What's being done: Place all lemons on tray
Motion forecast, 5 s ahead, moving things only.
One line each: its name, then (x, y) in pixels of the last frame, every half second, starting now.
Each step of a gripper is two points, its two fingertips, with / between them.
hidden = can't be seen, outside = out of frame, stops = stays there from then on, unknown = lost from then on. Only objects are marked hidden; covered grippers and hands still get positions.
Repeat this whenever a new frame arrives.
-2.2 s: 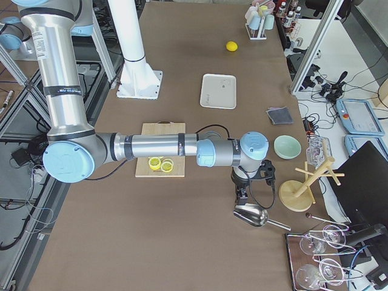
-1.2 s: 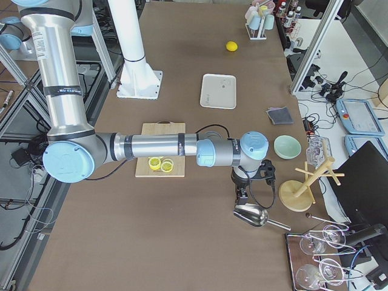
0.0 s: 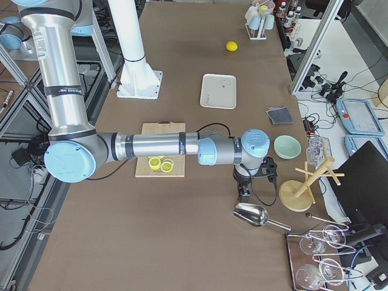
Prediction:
green lemon: hidden hidden (219, 146) (219, 146) (219, 146) (219, 146) (219, 146) (219, 146) (222, 139) (226, 128) (229, 114)
left gripper: (243, 204)/(243, 197) (247, 183)/(247, 177) (250, 163)/(249, 158) (242, 154)/(241, 149) (234, 147)/(233, 142) (228, 150)/(227, 144) (225, 151)/(224, 145) (222, 152)/(221, 145) (224, 145)/(223, 138) (228, 135)/(227, 127) (229, 120)/(229, 112)

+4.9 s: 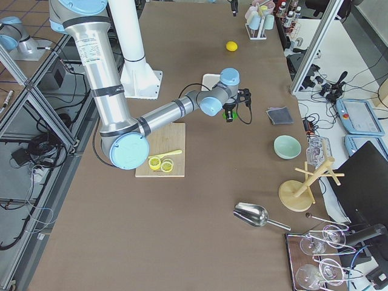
green lemon: (229, 115) (229, 109) (229, 103) (228, 98) (226, 96) (224, 94) (224, 93) (223, 91) (224, 90) (224, 93) (222, 96)
yellow lemon: (232, 46) (232, 46) (232, 46) (232, 46) (232, 46) (232, 48) (231, 52) (231, 55) (231, 58) hidden (219, 80)
left gripper: (229, 122)/(229, 114) (228, 116)/(229, 108) (228, 110)/(228, 102) (227, 105)/(227, 97) (224, 103)/(225, 95) (223, 100)/(224, 93) (222, 98)/(224, 91) (222, 96)/(223, 90) (222, 96)/(224, 89) (222, 98)/(224, 91) (219, 100)/(221, 93)
right gripper: (235, 16)/(236, 13) (233, 27)/(236, 23) (232, 37)/(235, 33) (231, 45)/(235, 41) (230, 47)/(234, 43) (230, 49)/(234, 45) (230, 53)/(233, 49) (230, 57)/(233, 53) (226, 66)/(229, 61) (220, 77)/(223, 72) (219, 81)/(222, 76)

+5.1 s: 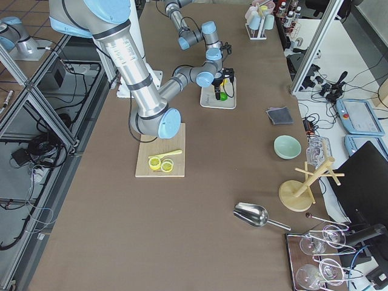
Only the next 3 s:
left gripper: (218, 100)/(220, 93) (229, 105)/(230, 99) (240, 112)/(239, 106) (246, 131)/(245, 125) (246, 169)/(244, 163) (231, 189)/(231, 183) (217, 207)/(217, 201)
right gripper: (218, 82)/(221, 77) (230, 61)/(233, 56) (241, 42)/(243, 37) (236, 30)/(239, 26) outside outside outside

